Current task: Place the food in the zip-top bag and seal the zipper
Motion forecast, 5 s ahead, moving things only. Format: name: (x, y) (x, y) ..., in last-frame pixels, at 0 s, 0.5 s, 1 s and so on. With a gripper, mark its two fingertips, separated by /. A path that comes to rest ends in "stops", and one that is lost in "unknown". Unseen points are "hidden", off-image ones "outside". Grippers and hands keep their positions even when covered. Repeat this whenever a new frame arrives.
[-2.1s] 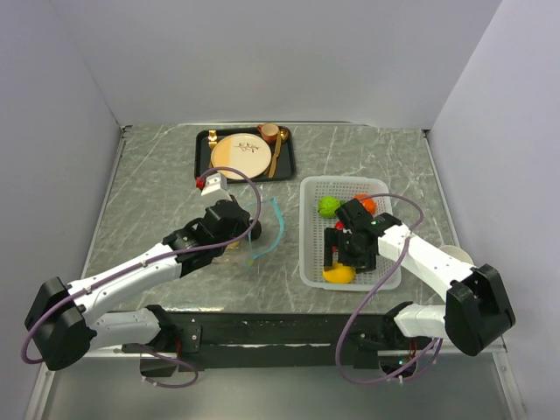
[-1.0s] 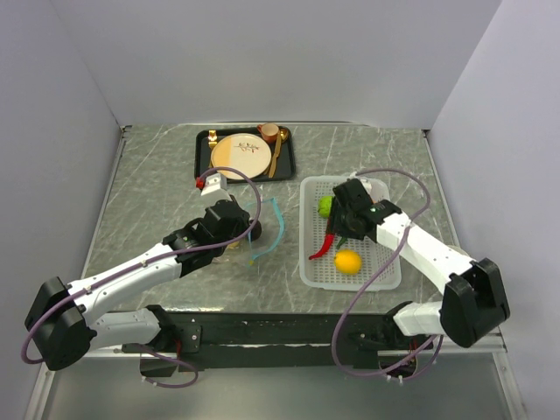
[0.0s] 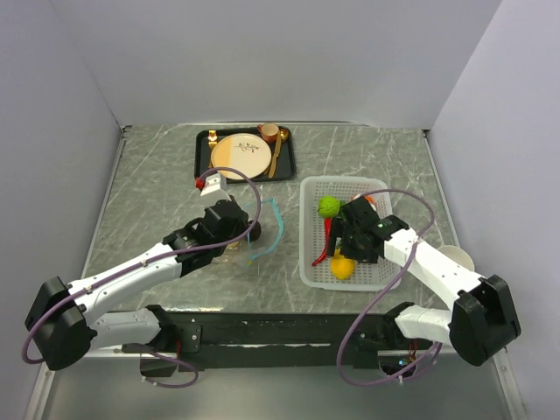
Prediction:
yellow lemon: (342, 266) (338, 267) (335, 267) (335, 264) (320, 236) (287, 226) (260, 226) (249, 229) (237, 238) (235, 241) (237, 242)
robot's left gripper: (247, 214)/(247, 214) (247, 215)/(247, 215) (248, 215)/(248, 215) (247, 215)/(247, 215) (246, 214)/(246, 214) (245, 212)/(245, 212) (246, 208)/(246, 208) (244, 205)/(244, 205) (238, 203)/(238, 203) stops
robot's right gripper: (329, 255)/(358, 260) (329, 256)/(351, 259) (322, 260)/(348, 264) (325, 259)/(347, 264) (316, 227)/(336, 232) (275, 223)/(293, 225) (246, 223)/(264, 223) (239, 217)/(259, 218) (248, 213)/(273, 212) (316, 210)/(343, 219) (336, 205)/(362, 217)

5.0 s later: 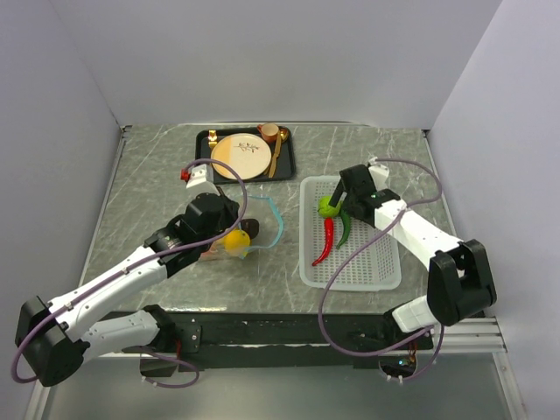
yellow lemon: (237, 242) (237, 242) (237, 242) (237, 242) (237, 242) (238, 243) (239, 243) (238, 244) (237, 244) (231, 240) (222, 243)
orange round fruit: hidden (361, 208) (361, 209) (359, 209) (359, 203) (339, 206) (299, 217) (271, 222) (253, 226) (248, 226) (248, 237)
robot's left gripper: (237, 204)/(237, 204) (238, 204)/(238, 204) (237, 204)/(237, 204) (237, 204)/(237, 204) (237, 204)/(237, 204) (237, 204)/(237, 204) (238, 205)/(238, 205) (240, 206)/(240, 206) (240, 208)/(240, 208) (232, 203)/(232, 203) (222, 200)/(222, 200)
robot's right gripper: (339, 203)/(365, 215) (351, 199)/(376, 211) (351, 201)/(376, 212) (351, 200)/(373, 209) (352, 197)/(374, 207) (341, 197)/(363, 207) (291, 215)/(311, 220) (259, 218)/(279, 220) (240, 221)/(262, 220) (237, 210)/(263, 209) (275, 201)/(303, 203)

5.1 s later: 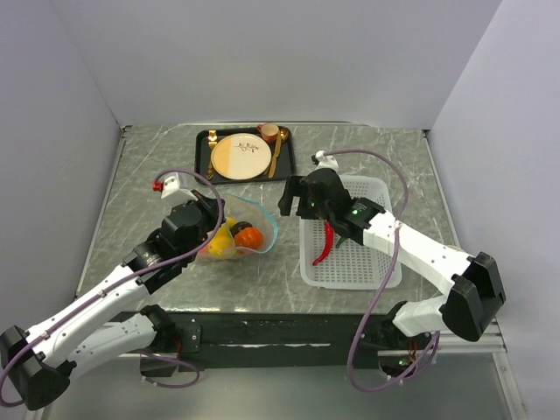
clear zip-top bag with blue zipper: (236, 228) (236, 228) (236, 227) (221, 209) (188, 216) (225, 236) (228, 234) stops
yellow lemon: (220, 244) (222, 244) (223, 244) (232, 232) (179, 247) (205, 257) (209, 255) stops
orange round fruit: (248, 239) (250, 239) (250, 238) (226, 224) (171, 235) (205, 241) (211, 238) (215, 237) stops
dark purple round fruit: (242, 231) (243, 230) (243, 229) (232, 207) (186, 220) (217, 236) (221, 235) (224, 234) (224, 234) (224, 234) hidden
robot's left gripper: (222, 200)/(222, 200) (224, 200)/(224, 200) (224, 200)/(224, 200) (189, 199)/(189, 199) (165, 194)/(165, 194) (212, 209)/(212, 209) (219, 206)/(219, 206) (226, 206)/(226, 206) stops
robot's right gripper: (280, 204)/(307, 206) (275, 230)/(296, 231) (273, 234)/(275, 234) (228, 193)/(228, 193) (215, 209)/(216, 208) (255, 239)/(258, 239) (265, 221)/(282, 222) (330, 200)/(349, 208) (326, 196)/(343, 203) (318, 198)/(338, 206) (315, 203)/(332, 209)

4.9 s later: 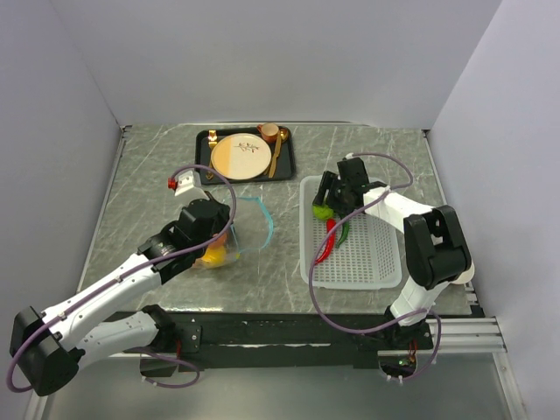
bumpy green round fruit: (323, 210) (322, 209) (322, 209) (321, 210) (323, 205) (308, 203) (277, 210) (254, 220) (244, 230) (237, 242) (236, 244)
robot's right gripper: (315, 203)/(334, 209) (315, 201)/(333, 207) (312, 201)/(334, 208) (314, 205)/(332, 211) (318, 206)/(333, 210) (314, 190)/(329, 194) (269, 216)/(283, 217) (250, 220)/(264, 219) (242, 226)/(266, 221) (315, 189)/(342, 196) (323, 227)/(341, 231)

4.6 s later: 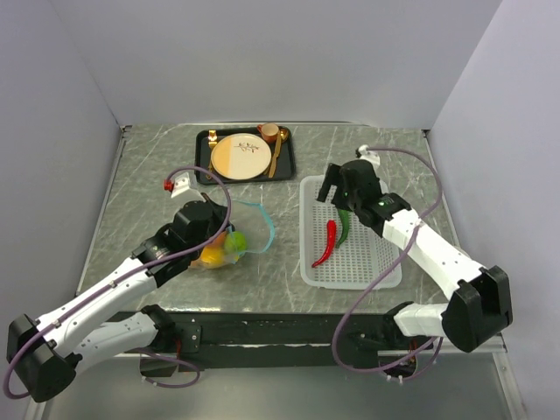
red chili pepper: (327, 243) (327, 243) (326, 244) (324, 245) (323, 246) (321, 245) (326, 232) (313, 224) (275, 239) (265, 240) (258, 227)
robot's left gripper: (227, 208)/(227, 208) (228, 209)/(228, 209) (230, 209)/(230, 209) (231, 210)/(231, 210) (231, 210)/(231, 210) (231, 209)/(231, 209) (231, 210)/(231, 210) (231, 210)/(231, 210) (231, 211)/(231, 211) (235, 212)/(235, 212) (241, 214)/(241, 214)
robot's right gripper: (321, 192)/(348, 200) (322, 229)/(339, 233) (320, 240)/(332, 242) (316, 243)/(333, 247) (312, 241)/(337, 247) (318, 250)/(327, 251) (327, 244)/(332, 244) (318, 226)/(323, 226) (278, 248)/(282, 246) (269, 246)/(273, 244) (261, 232)/(266, 230)

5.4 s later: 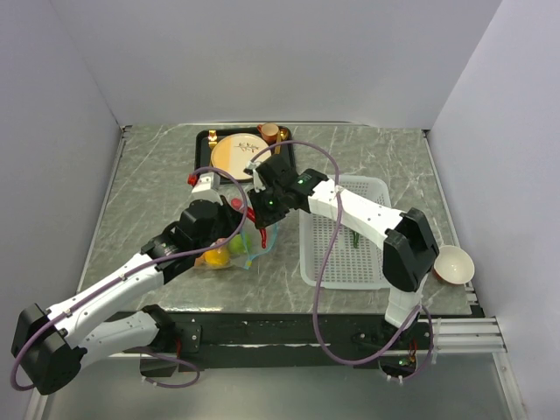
red chili pepper: (253, 219) (248, 226) (248, 232) stops
green chili pepper: (350, 222) (350, 222) (350, 222) (350, 222) (349, 222) (346, 221) (345, 220) (343, 221) (335, 223) (328, 223) (327, 223)
robot's right gripper: (258, 226)/(262, 224) (246, 229)/(257, 226) (260, 222)/(281, 217) (327, 218)/(350, 220) (344, 229)/(361, 233) (348, 231)/(358, 235) (347, 234)/(353, 236) (344, 235)/(349, 236) (338, 237)/(342, 238) (325, 235)/(337, 237) (327, 235)/(341, 237)

